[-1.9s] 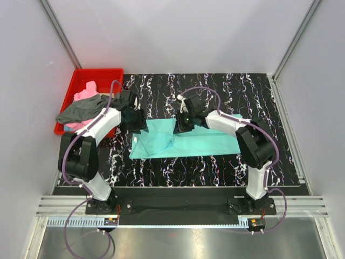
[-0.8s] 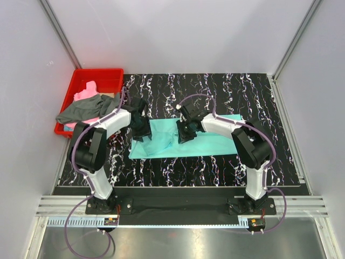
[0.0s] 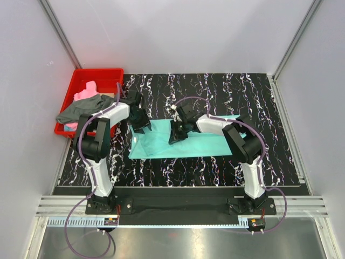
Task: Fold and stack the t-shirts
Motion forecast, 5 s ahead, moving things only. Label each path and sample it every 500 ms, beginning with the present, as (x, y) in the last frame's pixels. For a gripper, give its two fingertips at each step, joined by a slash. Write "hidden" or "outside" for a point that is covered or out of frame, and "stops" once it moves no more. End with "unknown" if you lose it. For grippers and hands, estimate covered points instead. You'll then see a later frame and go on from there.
turquoise t-shirt: (186, 137) (194, 131) (197, 128) (197, 128) (196, 128) (187, 135) (182, 140) (182, 138) (187, 132) stops
robot's left gripper: (144, 133)/(150, 130) (151, 118)/(157, 115) (170, 99)/(176, 95) (214, 126)/(215, 126) (210, 146)/(210, 146) (180, 157)/(180, 157) (154, 129)/(158, 128) (157, 116)/(160, 115) (177, 96)/(181, 94) (167, 99)/(173, 97) (164, 172)/(171, 171)
robot's right gripper: (170, 143)/(170, 143) (175, 129)/(177, 129) (187, 112)/(190, 111) (208, 106)/(209, 106) (214, 109)/(214, 109) (212, 112)/(213, 112) (198, 130)/(202, 131) (200, 128)/(204, 128) (198, 122)/(202, 123) (203, 128)/(208, 129) (208, 143)/(211, 144)

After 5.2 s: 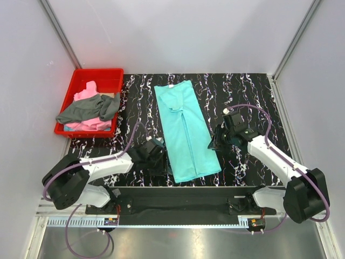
turquoise t-shirt: (187, 132) (187, 132) (184, 132) (181, 133) (181, 133) (181, 133) (181, 133) (181, 133) (181, 132) (180, 127) (179, 117)
robot's left gripper: (164, 174)/(172, 173) (172, 175)/(177, 174) (172, 175)/(172, 175) (157, 175)/(164, 175) (158, 179)/(165, 178) (159, 180)/(165, 179) (158, 181)/(165, 180) (159, 183)/(163, 182) (162, 183)/(162, 183) (164, 163)/(164, 163) (161, 129)/(161, 129)
robot's right gripper: (209, 147)/(212, 148) (209, 149)/(212, 150) (206, 157)/(211, 158) (201, 164)/(207, 166) (203, 171)/(207, 172) (204, 172)/(208, 174) (206, 176)/(206, 176) (205, 176)/(207, 177) (204, 175)/(204, 175) (201, 160)/(201, 160) (197, 127)/(197, 127)

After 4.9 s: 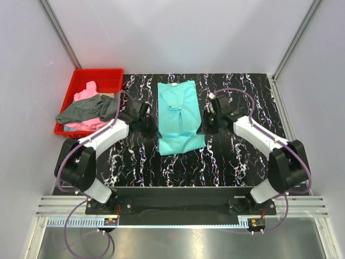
turquoise t-shirt: (180, 119) (179, 112) (179, 109) (180, 105) (181, 103) (181, 103) (181, 103) (181, 103) (182, 103) (183, 113) (184, 117)
robot's left gripper: (161, 136)/(161, 136) (160, 110)/(160, 110) (161, 103)/(161, 103) (164, 100)/(164, 100) (157, 98)/(164, 92) (152, 115)/(160, 110) (163, 116)/(171, 112) (164, 117)/(171, 114) (164, 117)/(171, 113) (162, 126)/(170, 122) (161, 130)/(170, 125)
robot's right gripper: (197, 133)/(197, 133) (194, 111)/(194, 111) (194, 106)/(194, 106) (197, 102)/(197, 102) (199, 97)/(205, 99) (197, 113)/(204, 114) (195, 120)/(201, 121) (199, 123)/(200, 123) (202, 127)/(202, 127) (204, 137)/(204, 137) (208, 141)/(210, 142)

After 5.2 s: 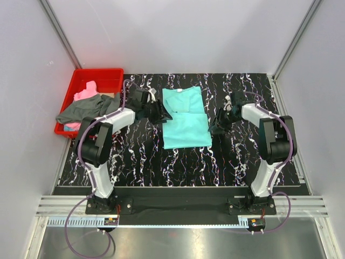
robot's left gripper: (167, 121)/(172, 118) (171, 116)/(175, 114) (165, 117)/(170, 115) (164, 115)/(169, 113) (177, 140)/(181, 139) (170, 149)/(174, 147) (167, 144)/(173, 142) (170, 146)/(174, 144) (168, 145)/(172, 144) (166, 146)/(171, 144) (160, 130)/(168, 128)
robot's right gripper: (209, 131)/(213, 133) (206, 120)/(206, 120) (205, 121)/(205, 121) (204, 119)/(204, 119) (195, 139)/(195, 139) (196, 147)/(196, 147) (194, 143)/(194, 143) (188, 145)/(188, 145) (194, 145)/(194, 145) (199, 146)/(199, 146) (202, 126)/(204, 126)

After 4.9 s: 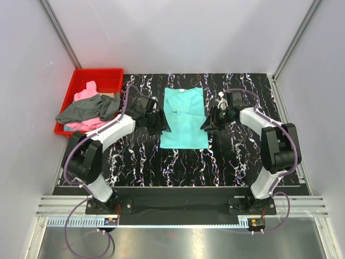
turquoise t-shirt: (184, 119) (184, 119) (184, 119) (184, 119) (184, 119) (184, 119) (184, 119) (184, 120) (185, 126) (184, 136) (184, 142)
robot's left gripper: (162, 133)/(170, 131) (159, 122)/(164, 119) (160, 123)/(165, 119) (152, 127)/(160, 123) (156, 148)/(163, 144) (157, 147)/(163, 144) (159, 146)/(164, 144) (161, 146)/(161, 145) (161, 153)/(161, 153) (160, 162)/(160, 162) (158, 168)/(158, 168)
robot's right gripper: (202, 129)/(204, 130) (204, 117)/(204, 117) (206, 119)/(207, 119) (208, 127)/(215, 131) (206, 142)/(211, 146) (206, 143)/(209, 145) (206, 144)/(209, 147) (207, 148)/(207, 148) (210, 154)/(210, 154) (212, 161)/(212, 161) (213, 166)/(213, 166)

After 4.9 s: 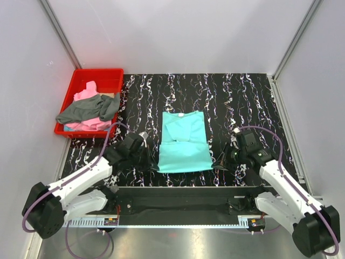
turquoise t-shirt: (184, 143) (184, 137) (182, 127) (182, 118) (183, 114) (183, 112) (183, 110) (182, 115) stops
robot's left gripper: (158, 168)/(158, 168) (160, 151)/(160, 151) (159, 120)/(159, 120) (165, 101)/(165, 101) (162, 88)/(165, 85) (156, 93)/(161, 90) (157, 116)/(164, 114) (162, 127)/(164, 126) (154, 107)/(161, 105) (157, 108)/(164, 106) (161, 104)/(161, 104)
robot's right gripper: (212, 166)/(212, 166) (214, 156)/(214, 156) (206, 129)/(206, 129) (206, 108)/(206, 108) (201, 92)/(205, 94) (204, 98)/(212, 103) (201, 115)/(208, 120) (203, 133)/(204, 134) (203, 120)/(212, 125) (201, 115)/(207, 119) (201, 120)/(203, 121)

